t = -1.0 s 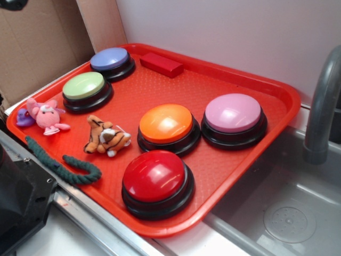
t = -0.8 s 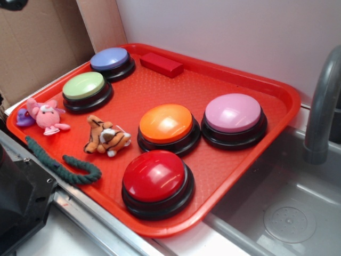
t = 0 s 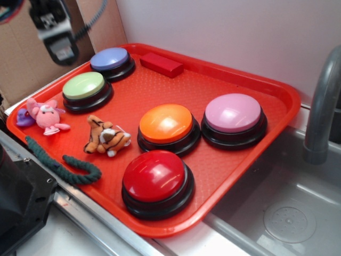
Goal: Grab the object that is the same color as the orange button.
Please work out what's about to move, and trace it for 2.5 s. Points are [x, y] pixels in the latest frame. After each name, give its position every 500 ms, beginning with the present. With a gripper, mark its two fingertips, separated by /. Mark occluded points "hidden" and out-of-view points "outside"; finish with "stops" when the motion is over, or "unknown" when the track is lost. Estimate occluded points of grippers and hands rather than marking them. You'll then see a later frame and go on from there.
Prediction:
orange plush tiger: [106, 138] [106, 138] [106, 138] [106, 132] [103, 126] [101, 123]
robot's right gripper: [68, 30]/[76, 56] [114, 76]/[109, 106] [126, 110]/[114, 140] [123, 125]/[109, 152] [127, 128]/[117, 147] [118, 129]/[113, 146]

